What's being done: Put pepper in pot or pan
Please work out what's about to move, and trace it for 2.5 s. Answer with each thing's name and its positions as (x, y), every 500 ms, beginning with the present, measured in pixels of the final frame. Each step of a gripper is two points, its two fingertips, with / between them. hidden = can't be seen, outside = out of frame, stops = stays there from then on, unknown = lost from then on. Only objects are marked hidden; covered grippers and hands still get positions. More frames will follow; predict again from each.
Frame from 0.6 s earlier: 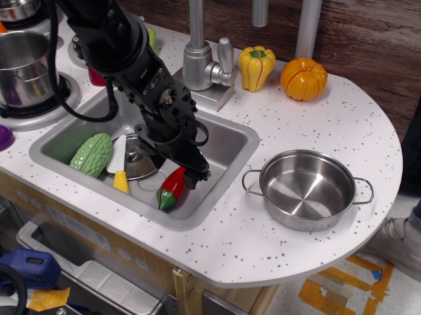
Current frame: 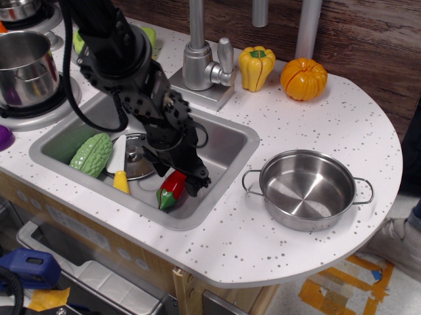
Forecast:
red chili pepper with green stem: (173, 186) (171, 186) (166, 179) (193, 149) (244, 153) (265, 173)
black robot gripper: (162, 175)/(193, 196) (163, 182)/(186, 194) (160, 177)/(183, 188) (185, 146)/(211, 158) (232, 150)/(262, 160) (252, 169)/(285, 179)

